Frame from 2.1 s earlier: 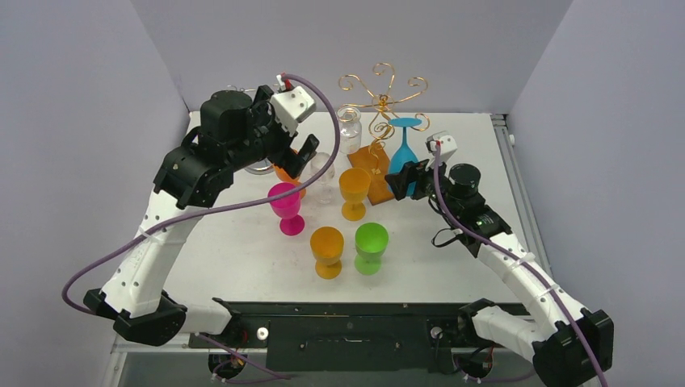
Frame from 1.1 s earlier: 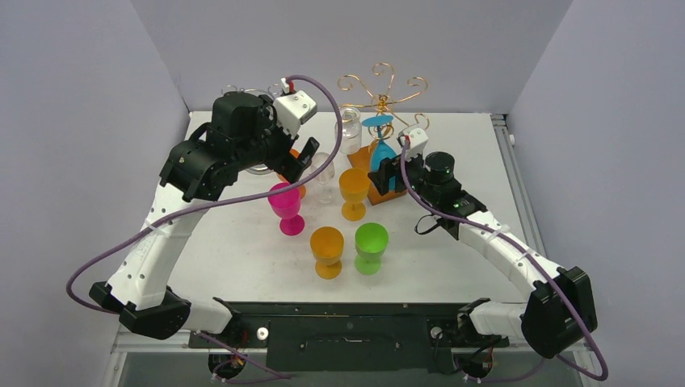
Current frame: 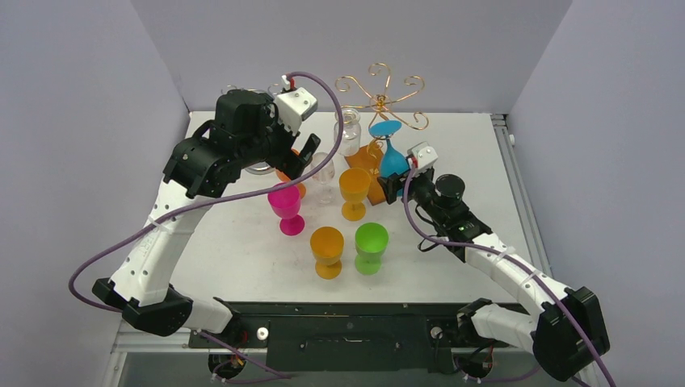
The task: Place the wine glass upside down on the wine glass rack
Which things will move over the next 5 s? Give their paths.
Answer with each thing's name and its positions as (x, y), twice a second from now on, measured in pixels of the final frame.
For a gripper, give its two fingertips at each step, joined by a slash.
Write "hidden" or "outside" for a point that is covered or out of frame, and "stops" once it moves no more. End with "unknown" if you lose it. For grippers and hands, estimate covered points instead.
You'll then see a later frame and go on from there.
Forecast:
clear wine glass: (347, 130) (347, 130) (354, 142) (351, 138) hidden (348, 130) hidden hidden hidden (348, 130) (348, 130)
robot's left gripper: (280, 132)/(310, 159) (279, 130)/(310, 156) (282, 130)/(312, 156) (292, 117)/(323, 142) (344, 125)/(367, 157) (368, 135)/(379, 174) (373, 109)/(386, 146) (376, 114)/(385, 145) (371, 113)/(381, 146) (351, 122)/(369, 161) (308, 135)/(333, 171)
robot's right gripper: (379, 177)/(402, 163) (376, 177)/(401, 166) (381, 187)/(407, 177) (376, 182)/(402, 172) (375, 181)/(400, 171) (373, 181)/(397, 171) (372, 181)/(395, 171) (373, 185)/(395, 177) (381, 210)/(402, 206) (386, 208)/(409, 202) (379, 235)/(396, 228)

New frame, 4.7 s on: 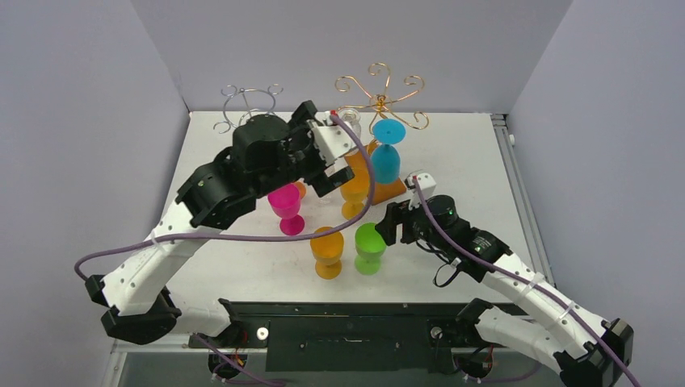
green wine glass: (370, 247) (376, 240) (386, 222) (397, 192) (387, 180) (366, 186) (353, 192) (356, 183) (356, 182) (398, 150) (443, 123)
robot's left gripper: (323, 126)/(347, 166) (307, 148)/(331, 182) (316, 162)/(337, 194) (332, 170)/(349, 198) (345, 176)/(350, 184) (328, 147)/(329, 149) (328, 152)/(329, 154) (333, 138)/(334, 140) (340, 138)/(340, 139) (332, 102)/(348, 147) (310, 94)/(337, 140)
robot's right gripper: (377, 226)/(399, 218) (381, 234)/(386, 232) (409, 208)/(411, 207) (424, 175)/(426, 173) (414, 166)/(416, 164) (399, 192)/(422, 173) (377, 192)/(395, 170) (355, 213)/(369, 188) (351, 217)/(362, 191) (377, 182)/(394, 163) (443, 145)/(469, 144)

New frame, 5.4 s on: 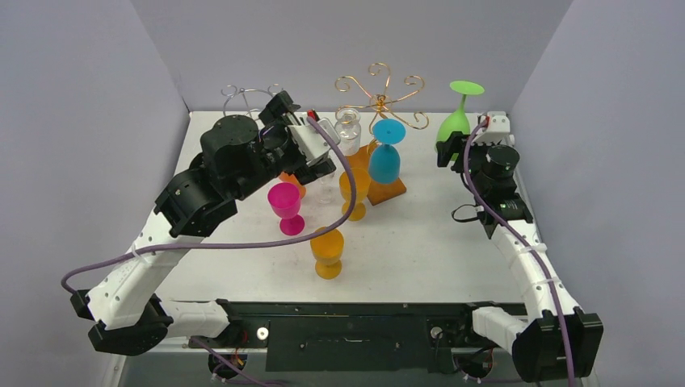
green wine glass: (456, 124) (427, 129) (416, 133) (417, 135) (420, 139) (423, 142) (421, 144) (417, 144) stops
robot's left gripper: (300, 108)/(327, 149) (293, 116)/(322, 154) (292, 116)/(321, 153) (294, 116)/(323, 152) (296, 117)/(324, 153) (294, 116)/(323, 152) (293, 115)/(323, 150) (295, 114)/(324, 148) (285, 107)/(317, 139) (276, 110)/(309, 142) (275, 113)/(307, 145)
robot's right gripper: (440, 143)/(466, 143) (409, 156)/(431, 150) (407, 162)/(429, 153) (409, 159)/(432, 150) (408, 164)/(431, 155) (413, 167)/(435, 161) (408, 170)/(434, 165) (405, 184)/(431, 181) (416, 164)/(442, 158) (381, 94)/(406, 83) (376, 100)/(395, 85)

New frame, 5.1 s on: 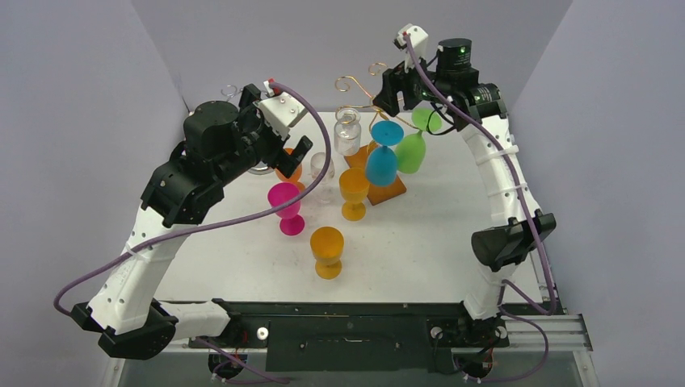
blue wine glass: (383, 157) (383, 157) (383, 157) (366, 154) (368, 150) (370, 138) (367, 131) stops
green wine glass: (414, 144) (414, 144) (414, 144) (403, 149) (406, 160) (406, 155) (396, 155) stops
gold wire rack with wooden base: (379, 137) (379, 137) (379, 137) (375, 137) (387, 139) (403, 140) (409, 141) stops
clear wine glass: (348, 130) (348, 130) (348, 130) (336, 124) (354, 113) (371, 101) (381, 96) stops
robot's right gripper: (374, 101)/(392, 86) (371, 105)/(385, 92) (376, 102)/(382, 95) (373, 99)/(376, 96) (393, 99)/(397, 97) (410, 96)/(415, 95) (410, 94)/(414, 95) (410, 86)/(429, 90) (417, 73)/(437, 72) (407, 103)/(417, 100) (409, 99)/(413, 98)

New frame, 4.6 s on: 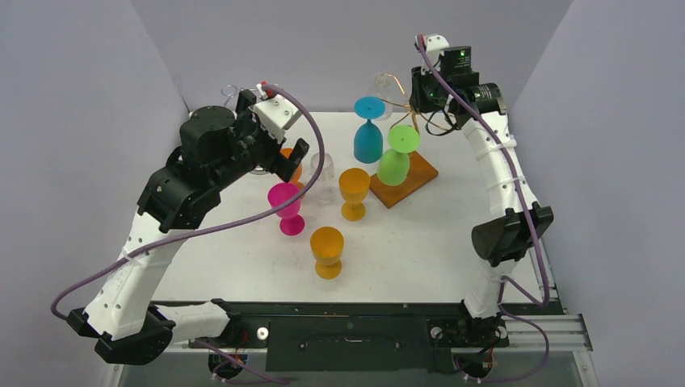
blue wine glass: (368, 132) (365, 128) (373, 124) (383, 111) (383, 113) (381, 114) (381, 113) (380, 113) (380, 113) (384, 111) (387, 109)
green wine glass: (397, 157) (394, 152) (392, 156) (385, 140) (384, 143) (384, 146) (384, 145) (386, 145) (385, 145) (378, 141) (373, 138)
clear wine glass: (382, 96) (378, 93) (398, 93) hidden (416, 92) (416, 92) (416, 92) (413, 91) (412, 91) hidden hidden
robot's right gripper: (409, 102)/(415, 101) (410, 96)/(414, 96) (425, 102)/(429, 104) (428, 97)/(432, 100) (431, 74)/(450, 85) (427, 87)/(444, 86) (420, 108)/(433, 103) (419, 108)/(425, 105) (422, 106)/(428, 105) (424, 106)/(429, 108) (418, 81)/(443, 87)

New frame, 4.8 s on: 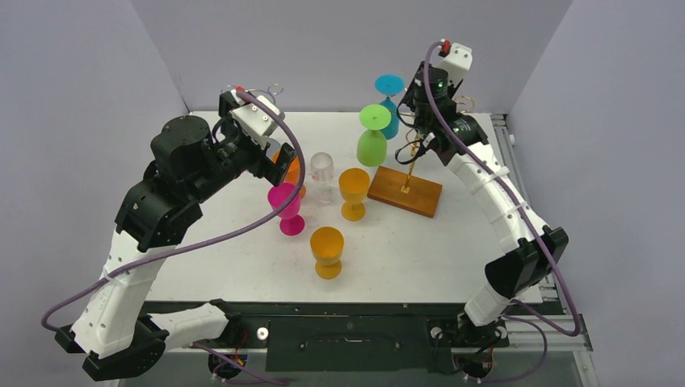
blue wine glass: (387, 109) (387, 110) (386, 111) (386, 111) (389, 108) (395, 104) (406, 102) (414, 99) (414, 99) (413, 103) (412, 106)
green wine glass: (372, 137) (374, 141) (375, 143) (374, 142) (374, 137) (372, 130) (379, 122) (386, 114) (386, 113) (386, 119) (386, 123)
robot's left gripper: (262, 118)/(297, 149) (261, 118)/(297, 149) (264, 118)/(299, 149) (264, 117)/(299, 149) (263, 117)/(298, 148) (259, 117)/(295, 149) (256, 117)/(293, 149) (256, 117)/(293, 149) (258, 119)/(294, 151) (257, 121)/(292, 153) (264, 137)/(297, 167)
robot's right gripper: (417, 88)/(432, 94) (422, 84)/(450, 78) (413, 123)/(436, 112) (408, 123)/(427, 113) (409, 121)/(428, 113) (407, 115)/(429, 112) (420, 114)/(441, 114) (418, 97)/(439, 100) (429, 85)/(434, 86) (429, 76)/(433, 78) (380, 143)/(395, 142)

